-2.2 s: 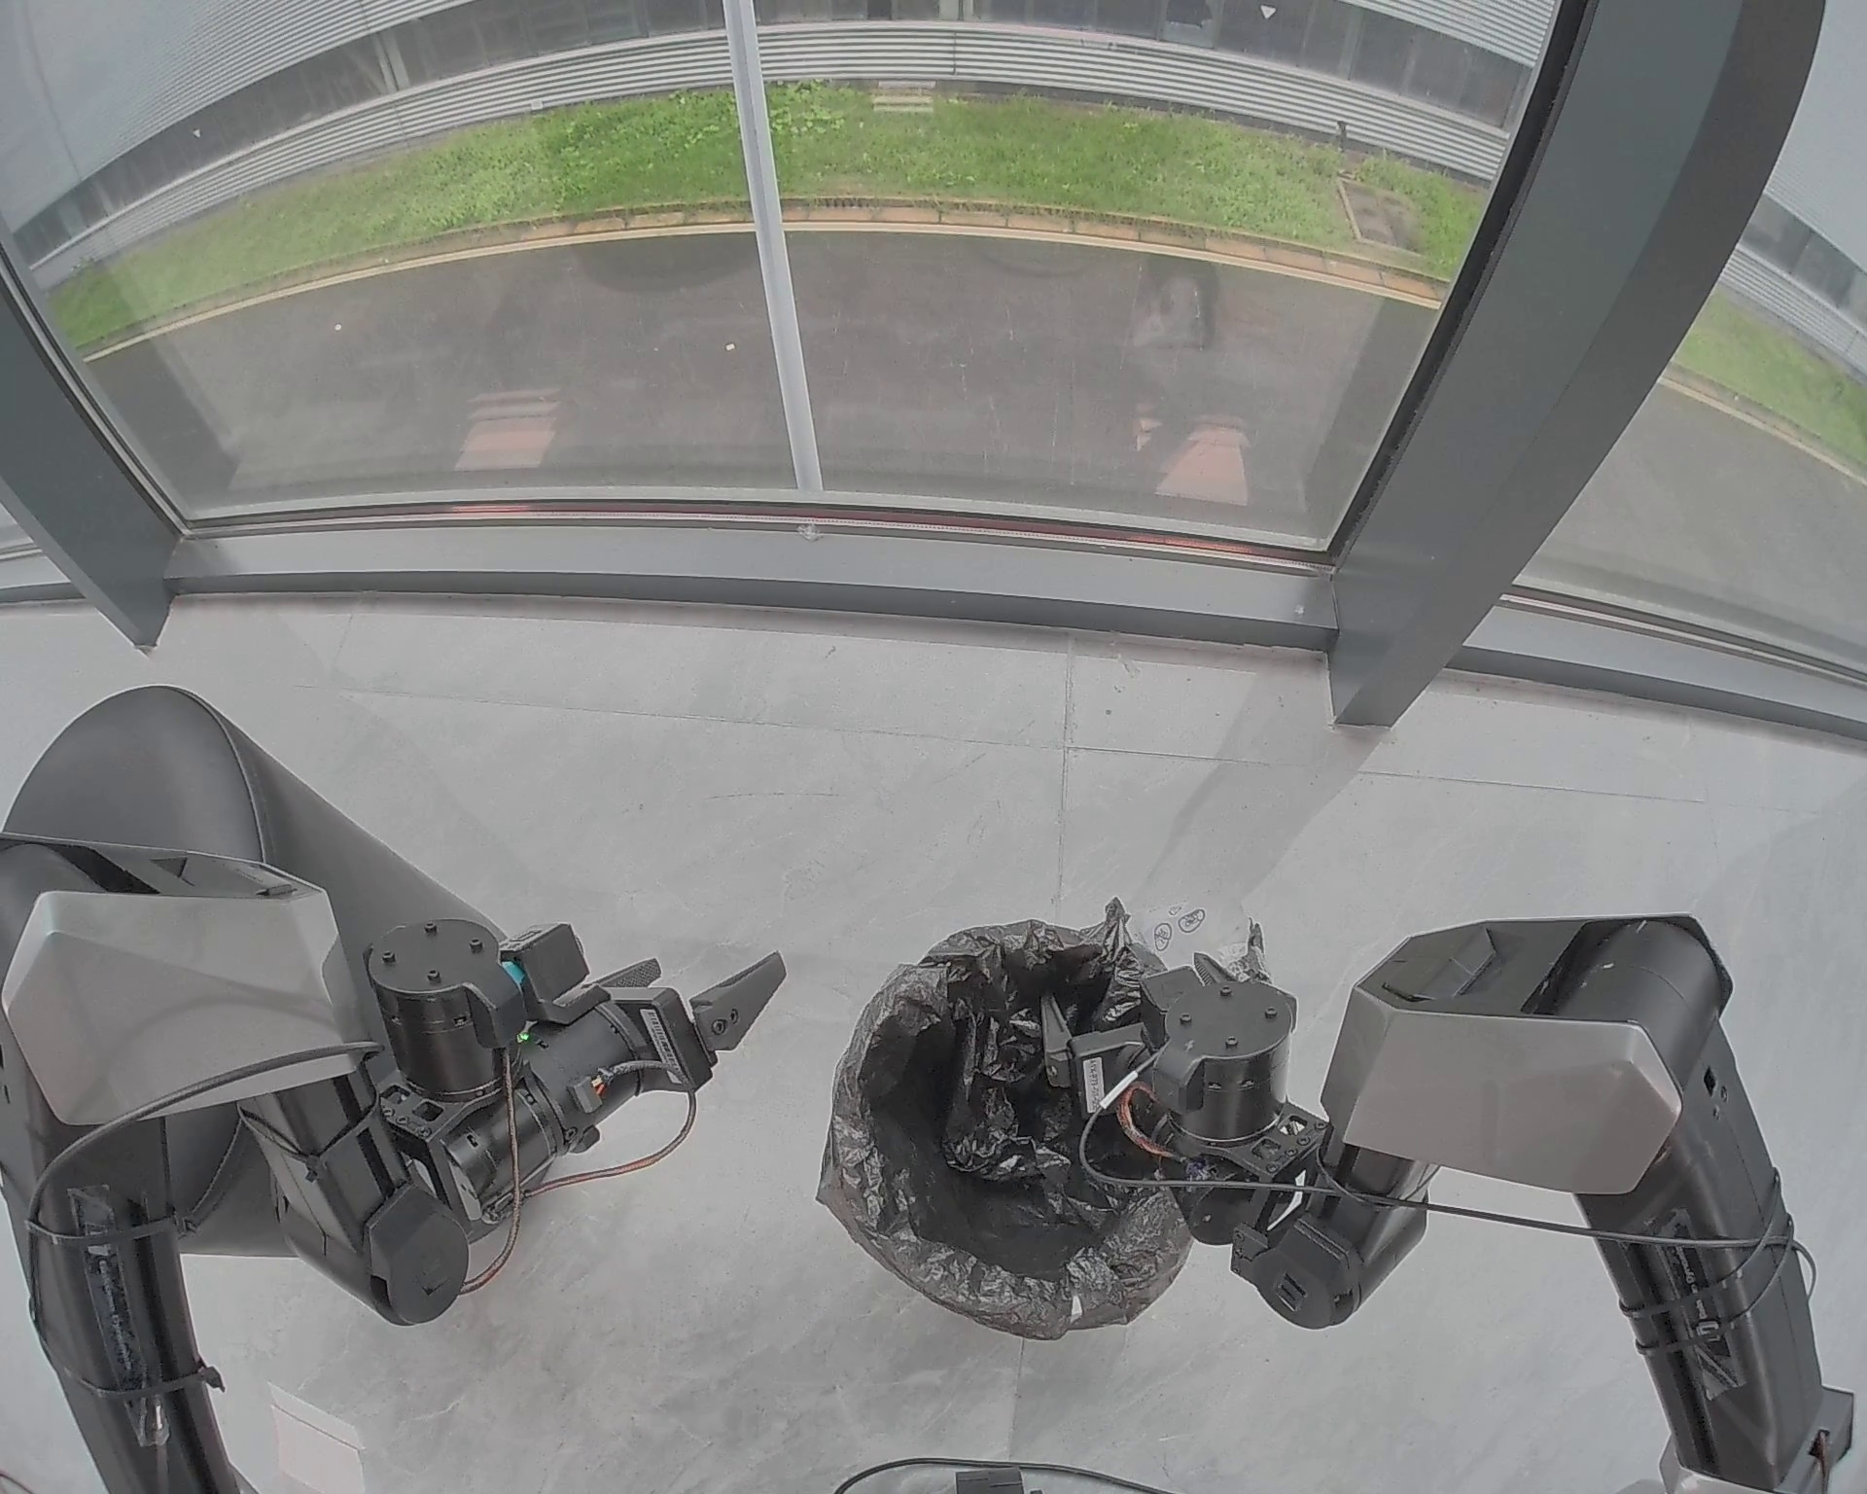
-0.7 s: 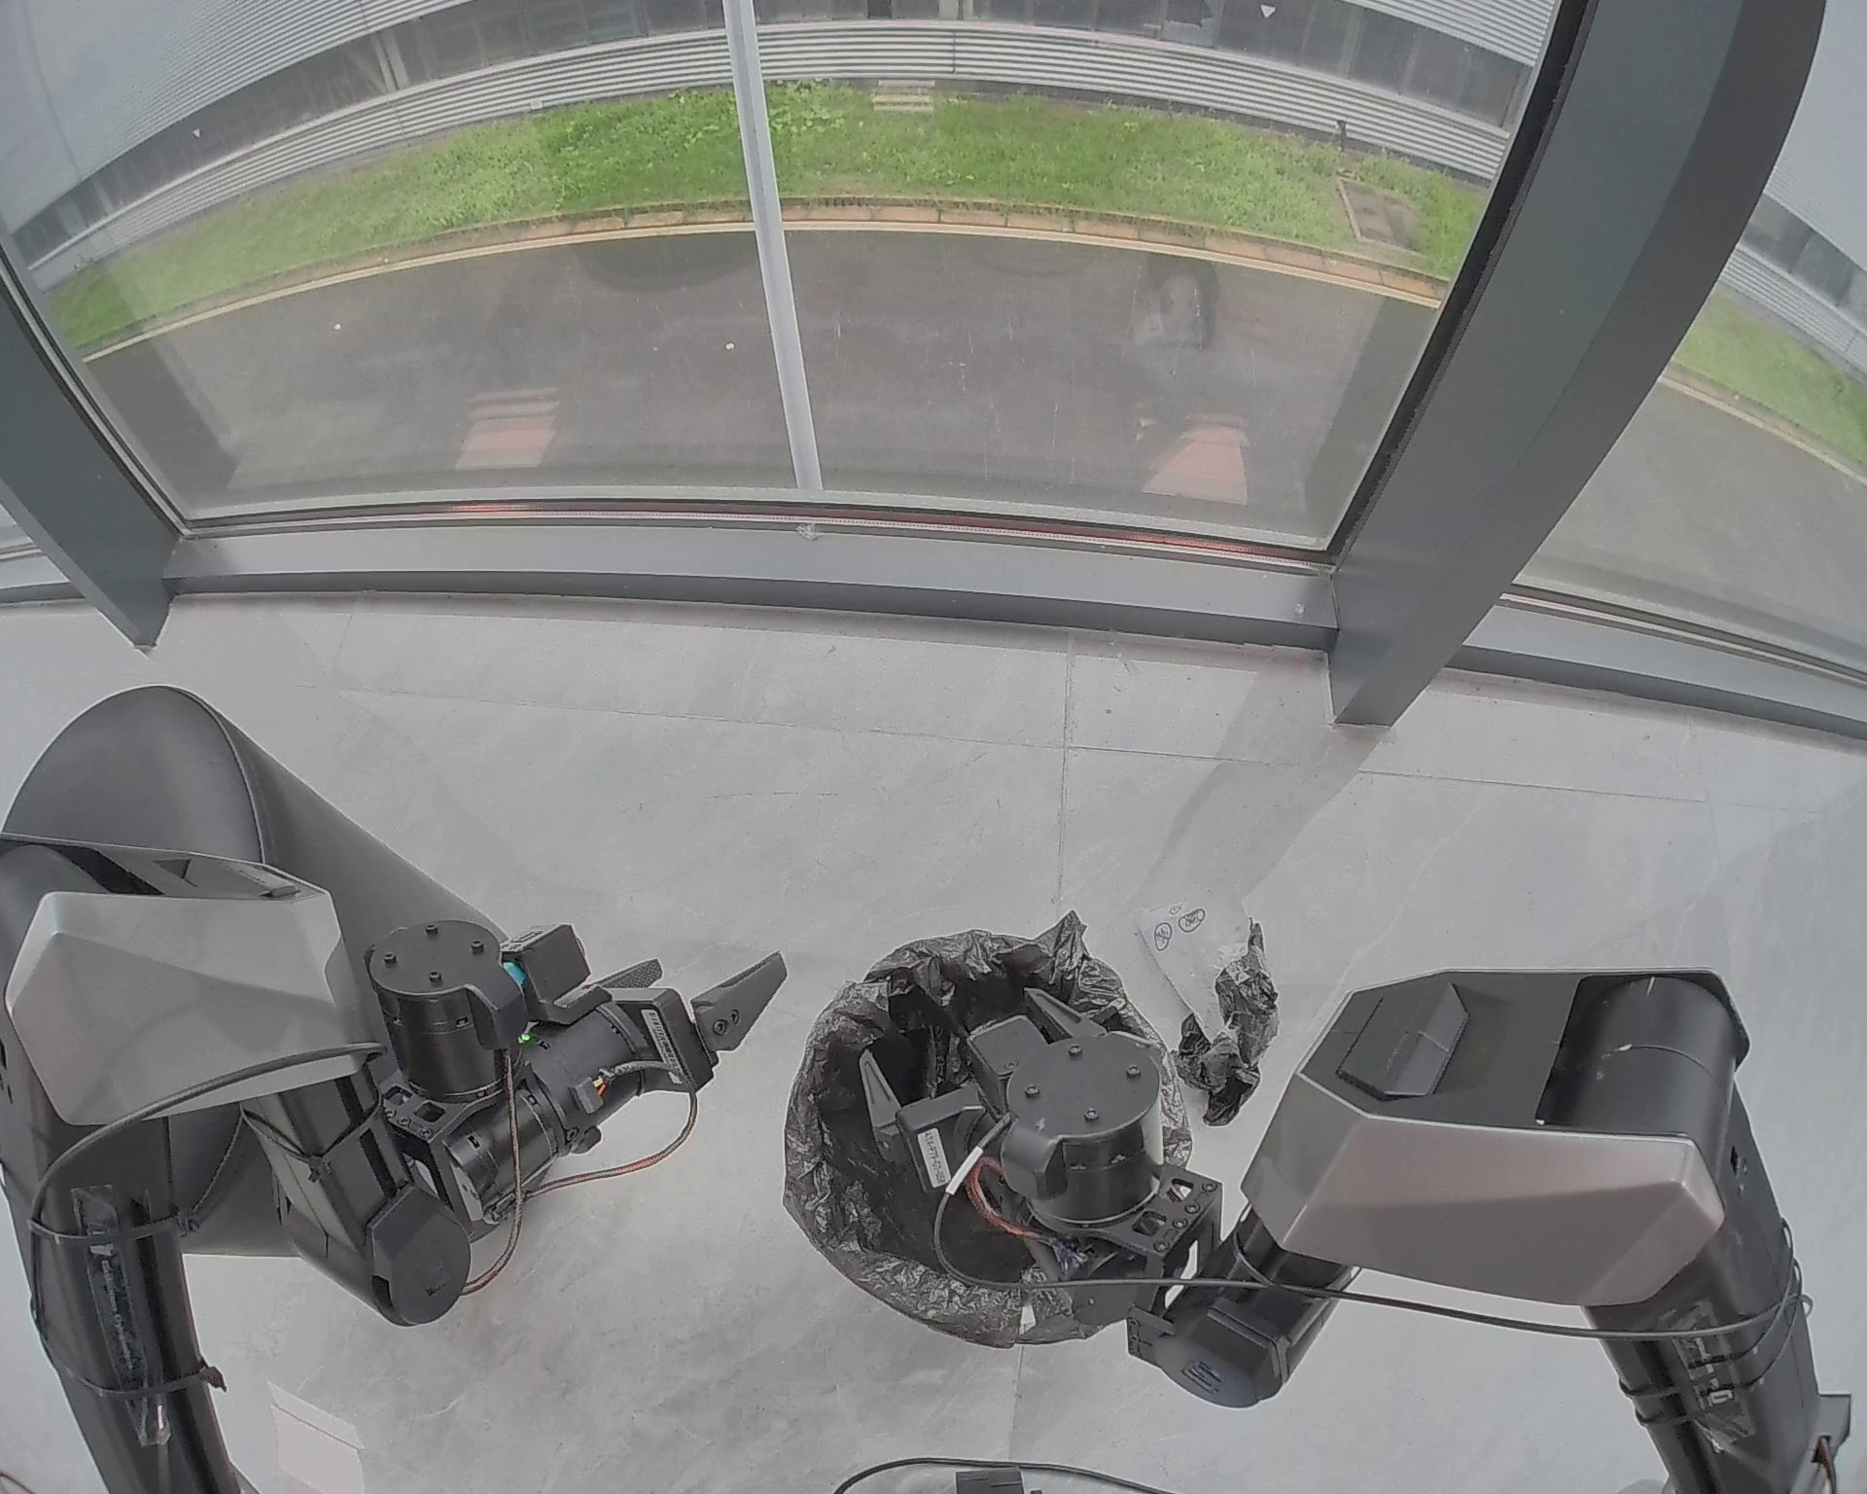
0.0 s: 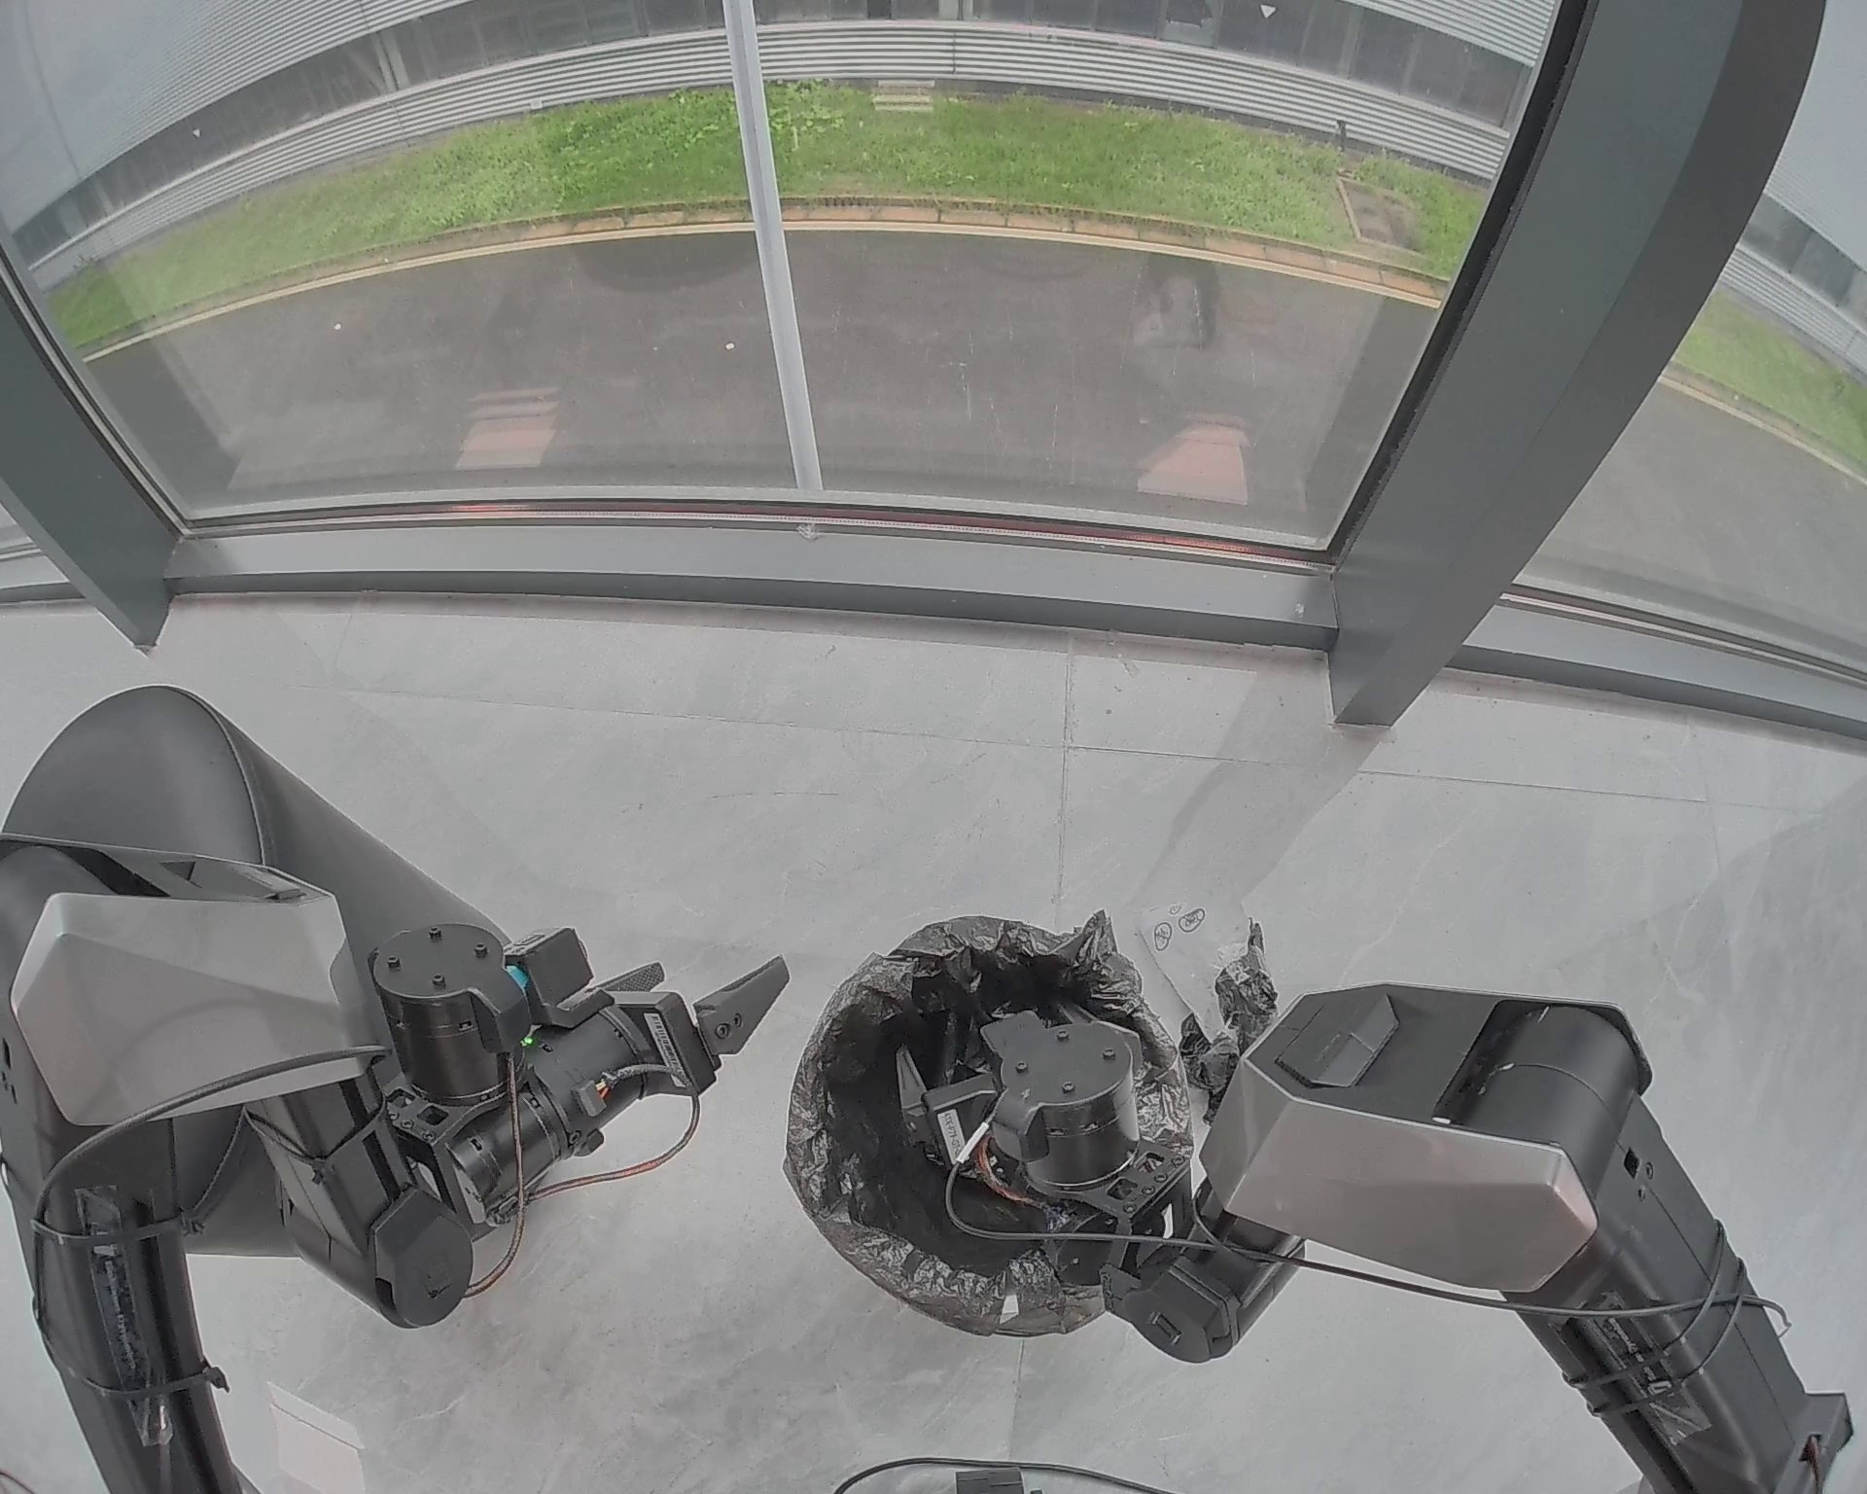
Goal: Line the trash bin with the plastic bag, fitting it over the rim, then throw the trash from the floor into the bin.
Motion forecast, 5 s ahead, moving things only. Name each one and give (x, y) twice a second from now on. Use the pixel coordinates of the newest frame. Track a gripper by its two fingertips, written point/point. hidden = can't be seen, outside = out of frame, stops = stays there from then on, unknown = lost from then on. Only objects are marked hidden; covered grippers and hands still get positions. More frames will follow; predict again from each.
translucent white printed plastic wrapper: (1196, 960) (1196, 960) (1196, 960) (1196, 960) (1196, 960) (1196, 960) (1196, 960) (1197, 961) (1199, 963) (1200, 858) (1201, 753)
crumpled black plastic scrap: (1228, 1036) (1228, 1036) (1228, 1036) (1228, 1036) (1228, 1036) (1228, 1036) (1228, 1036) (1228, 1037) (1228, 1039) (1222, 951) (1216, 864)
robot's left gripper: (668, 986)/(783, 984) (668, 988)/(783, 985) (669, 984)/(786, 979) (658, 997)/(783, 1003) (459, 1043)/(607, 1050) (375, 1156)/(530, 1179) (207, 1200)/(353, 1217) (96, 1169)/(214, 1150) (83, 1173)/(194, 1151) (81, 1174)/(191, 1151) (41, 1154)/(148, 1130)
robot's right gripper: (914, 1056)/(1051, 1007) (896, 1062)/(1037, 1010) (906, 1096)/(1068, 1027) (1135, 957)/(1288, 922) (1190, 943)/(1320, 933) (1200, 996)/(1323, 994) (1185, 941)/(1305, 943) (1189, 933)/(1300, 936) (1184, 958)/(1292, 959) (1233, 956)/(1241, 956) (1250, 861)/(1257, 862)

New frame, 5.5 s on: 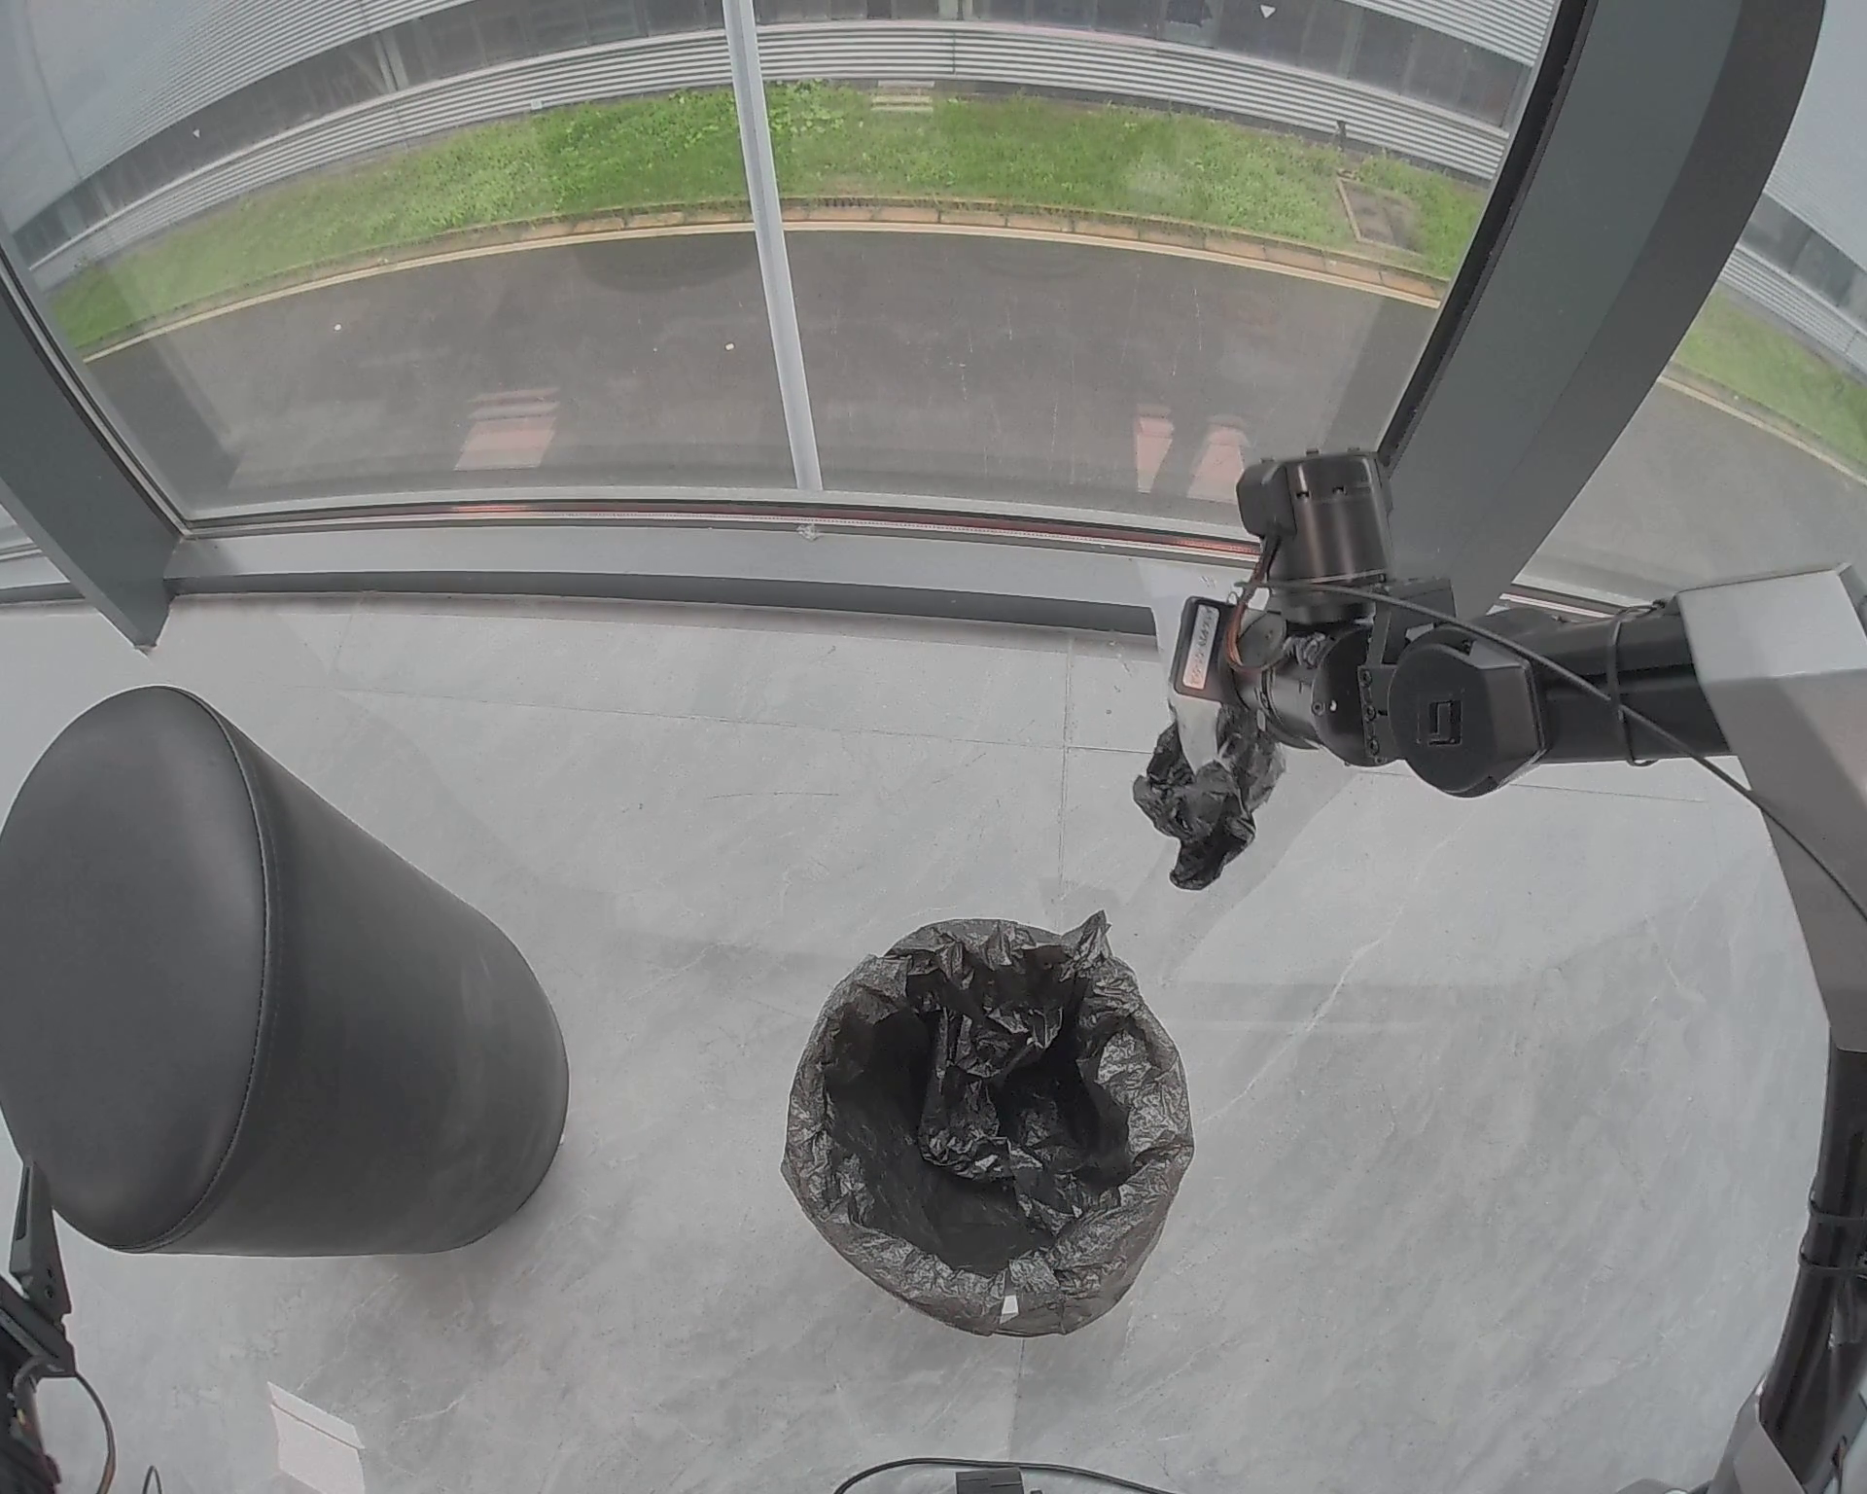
translucent white printed plastic wrapper: (1202, 648) (1099, 719) (996, 790) (907, 859) (874, 926) (882, 972) (931, 983) (952, 995) (948, 1004) (934, 1014) (935, 1036)
crumpled black plastic scrap: (1211, 776) (1126, 866) (1042, 955) (972, 1040) (959, 1107) (970, 1147) (1004, 1147) (1020, 1154) (1015, 1160) (998, 1157) (992, 1157)
robot's left gripper: outside/(45, 1167) outside/(46, 1220) outside/(86, 1249) (44, 1242)/(170, 1297) (65, 1238)/(209, 1330) (53, 1240)/(187, 1310) (100, 1253)/(248, 1369) (93, 1258)/(225, 1344) (97, 1274)/(232, 1348) stops
robot's right gripper: (1227, 657)/(1237, 659) (1146, 527)/(1158, 530) (1041, 624)/(1055, 625) (926, 873)/(940, 871) (891, 954)/(904, 950) (911, 978)/(924, 975) (979, 985)/(991, 982) (994, 1002)/(1006, 999) (991, 1002)/(1003, 999) (979, 1026)/(991, 1023) (973, 1056)/(984, 1053)

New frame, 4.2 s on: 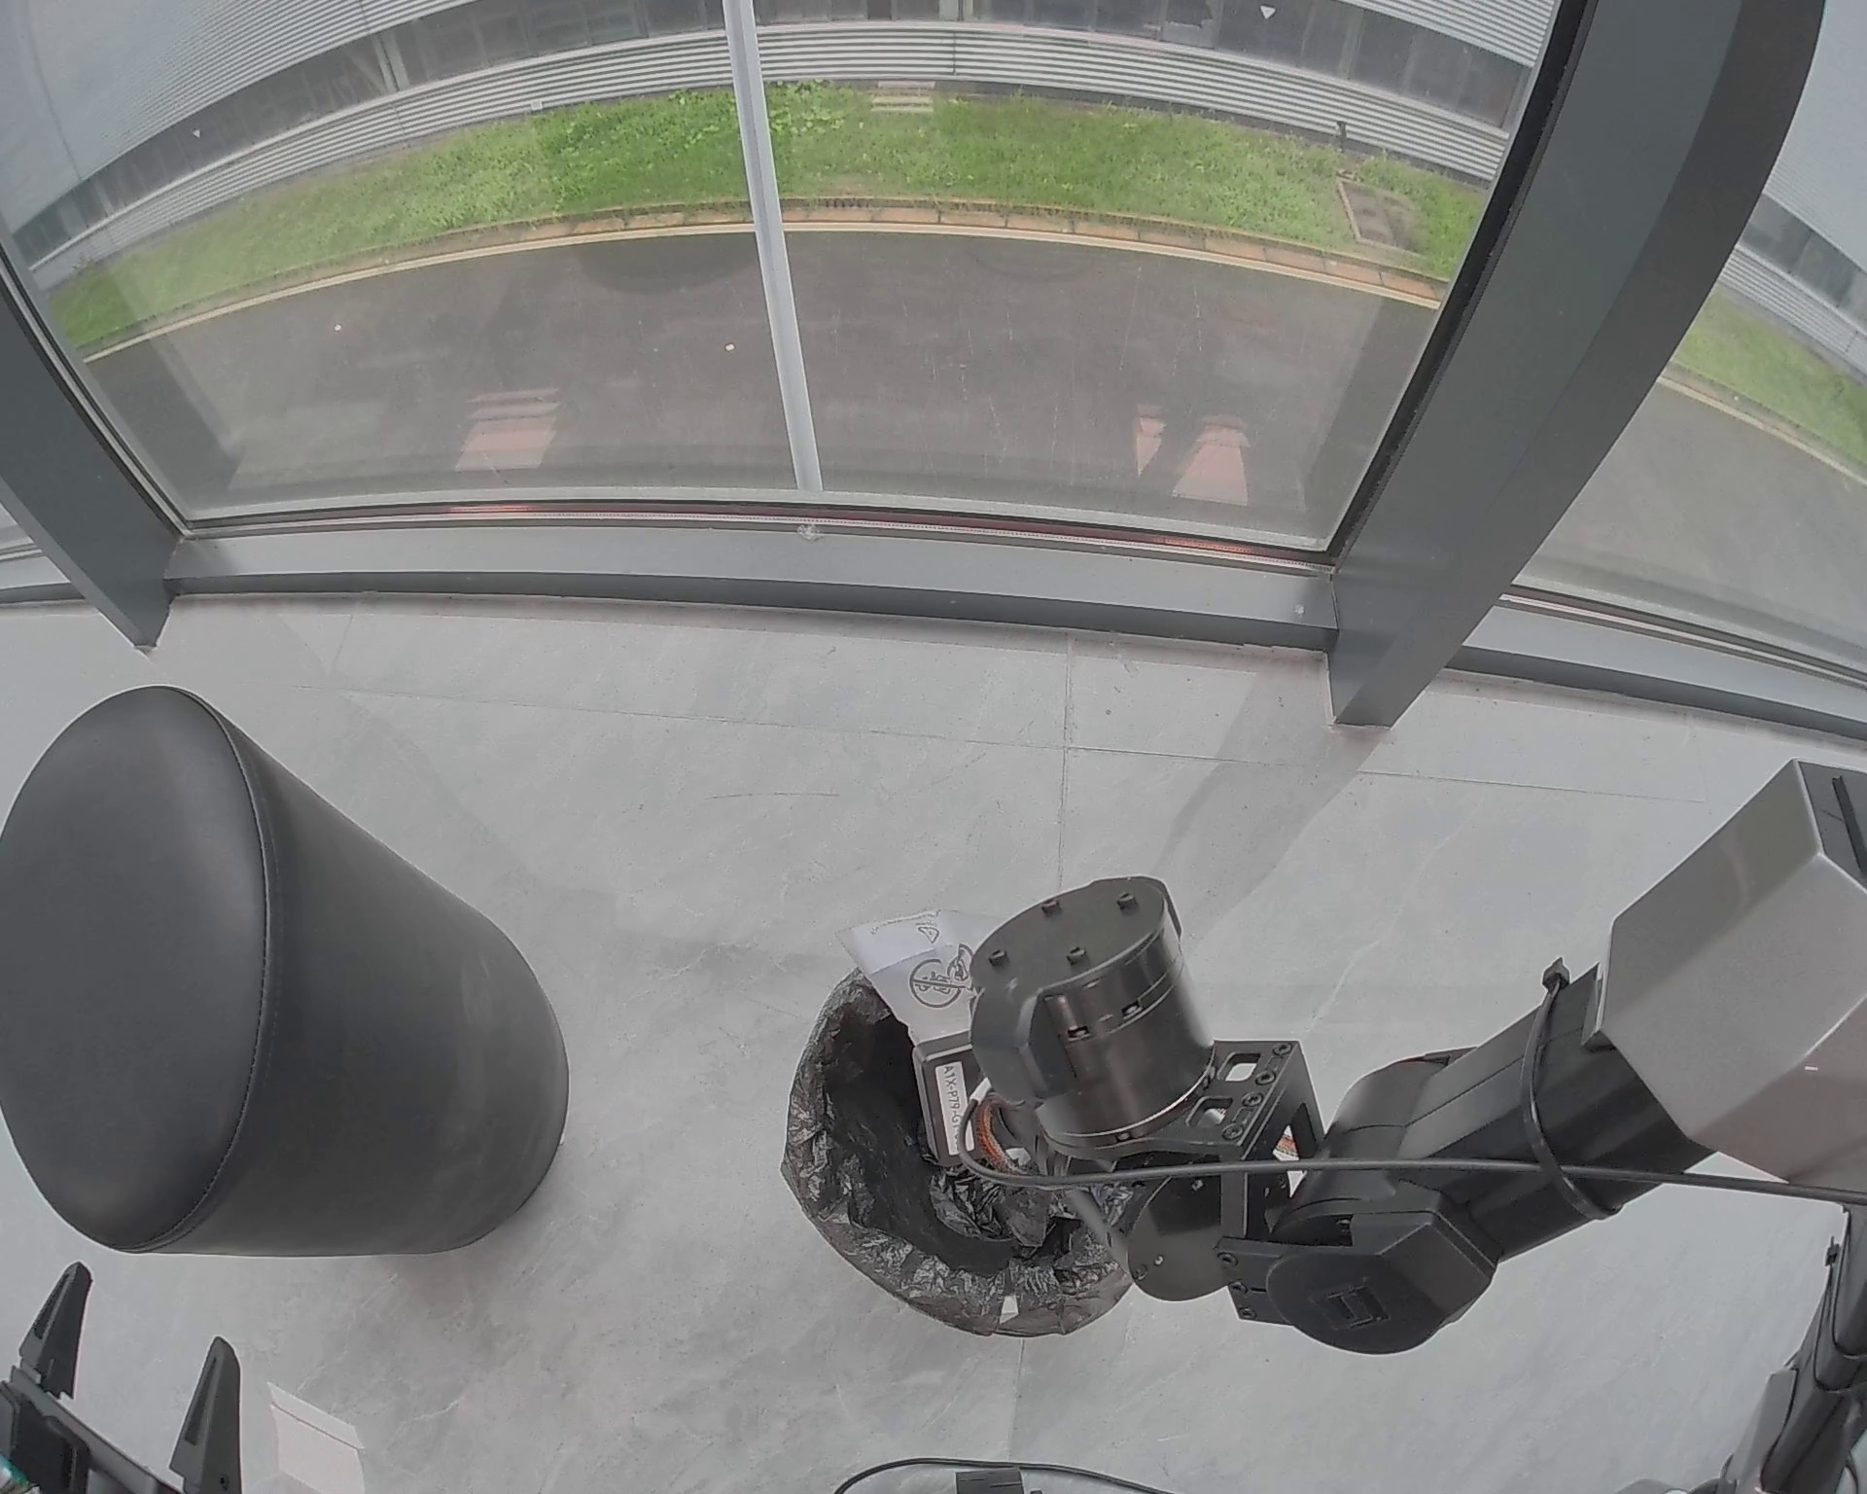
translucent white printed plastic wrapper: (939, 1004) (931, 1021) (938, 1045) (946, 1069) (971, 1079) (977, 1082) stops
robot's right gripper: (984, 1009)/(996, 1006) (967, 1027)/(979, 1024) (979, 1049)/(989, 1046) (959, 1063)/(1036, 1041) (896, 1059)/(1061, 1017) (880, 1094)/(1031, 1049) (873, 1124)/(1011, 1080) (878, 1116)/(1012, 1081) (891, 1087)/(1029, 1057) (957, 981)/(1125, 951) (1453, 866)/(1596, 853)

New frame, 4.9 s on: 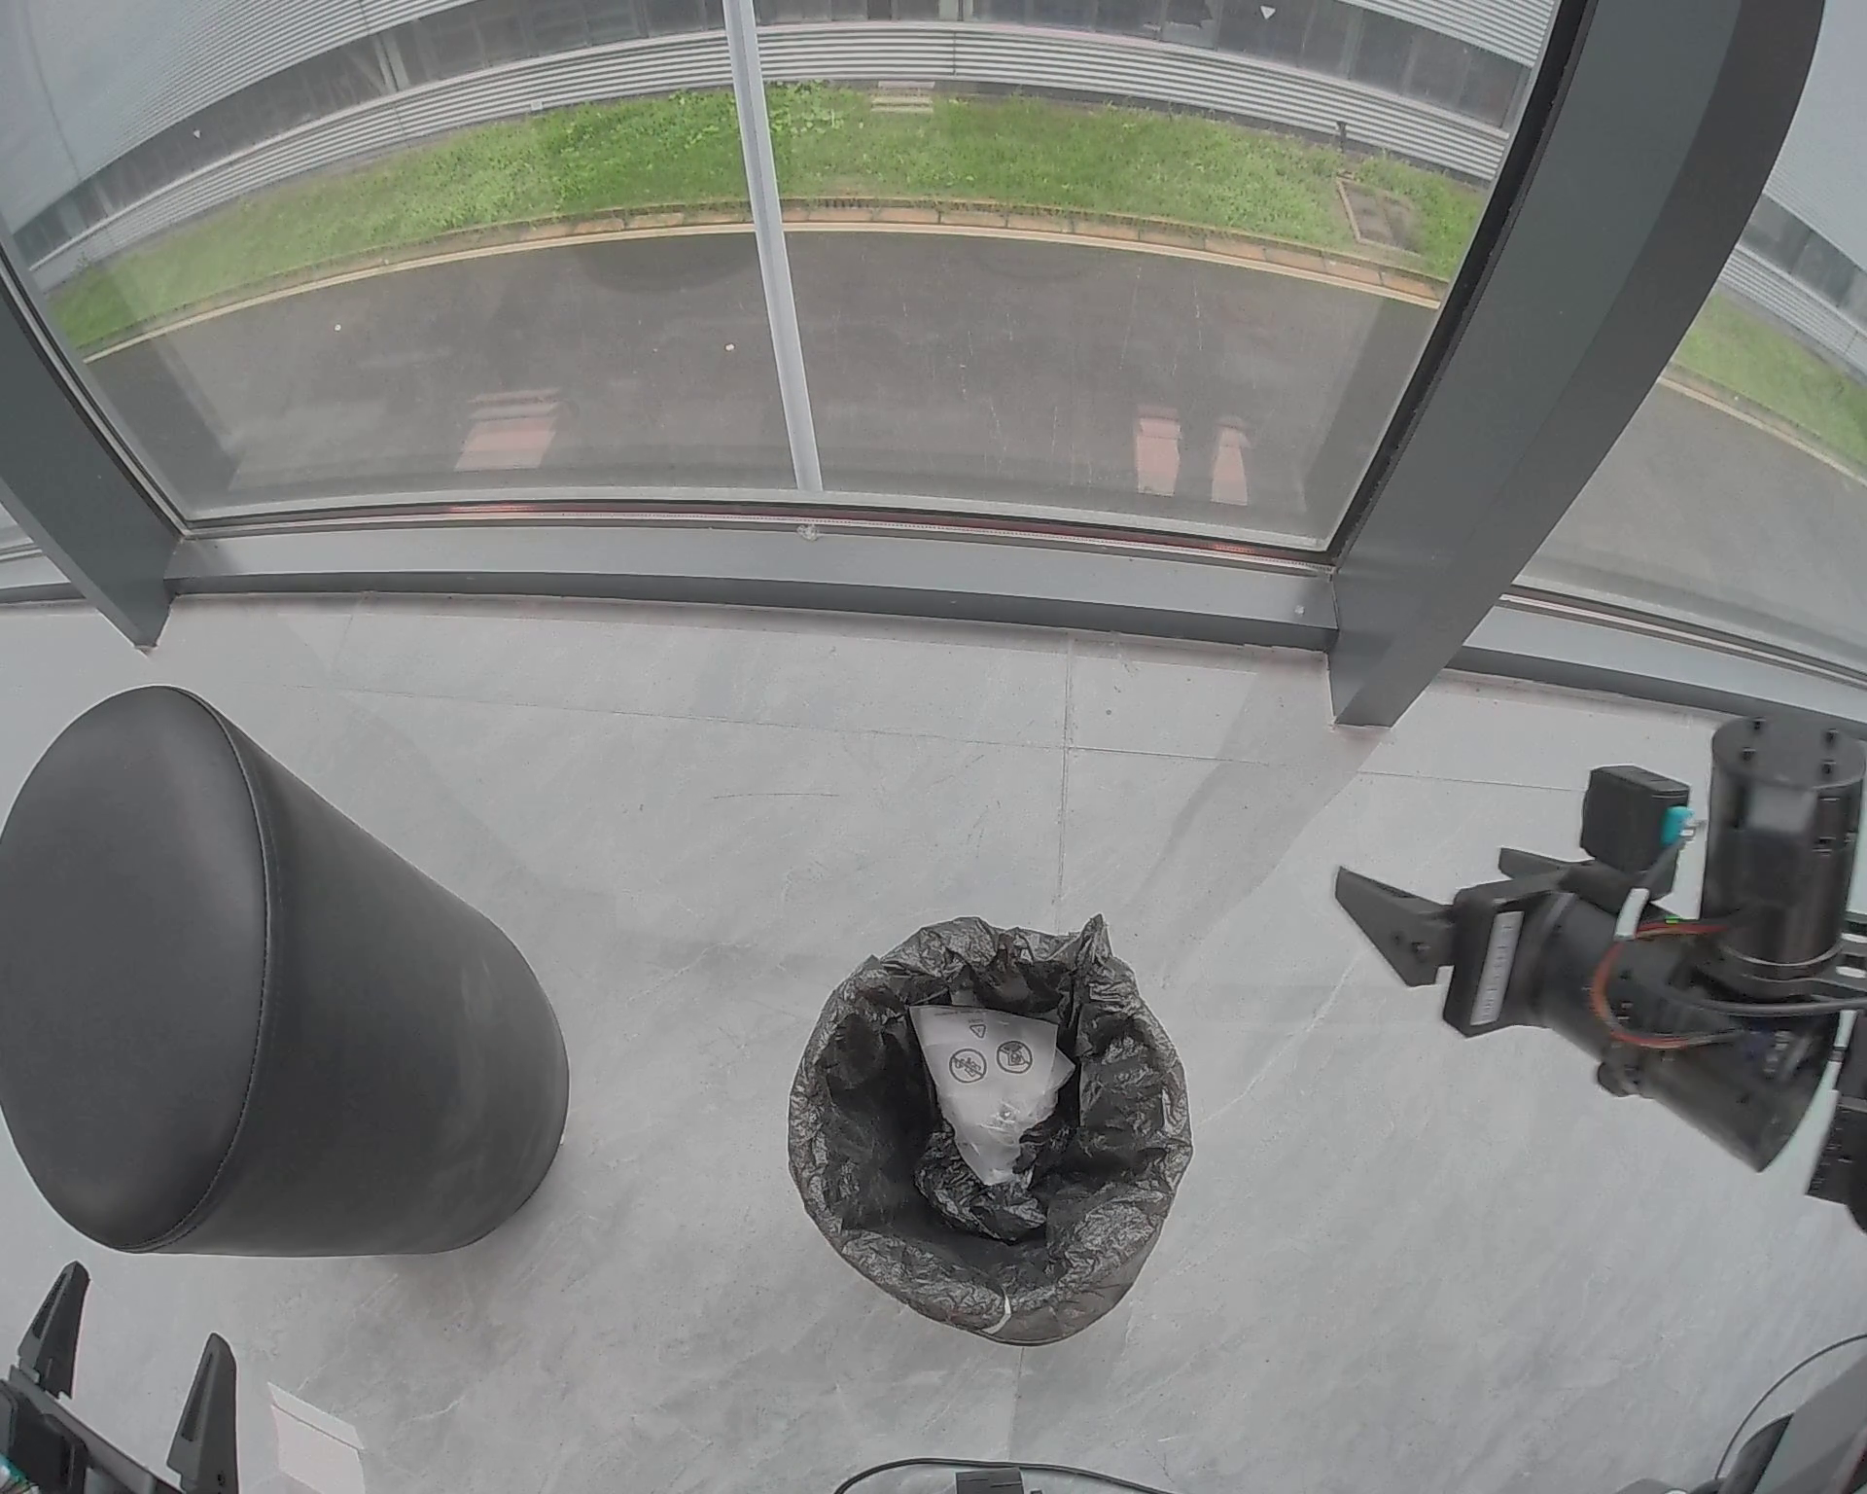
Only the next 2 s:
robot's right gripper: (1341, 882)/(1497, 865) (1784, 948)/outside outside (1820, 1192)/outside (1759, 1257)/(1861, 1181)

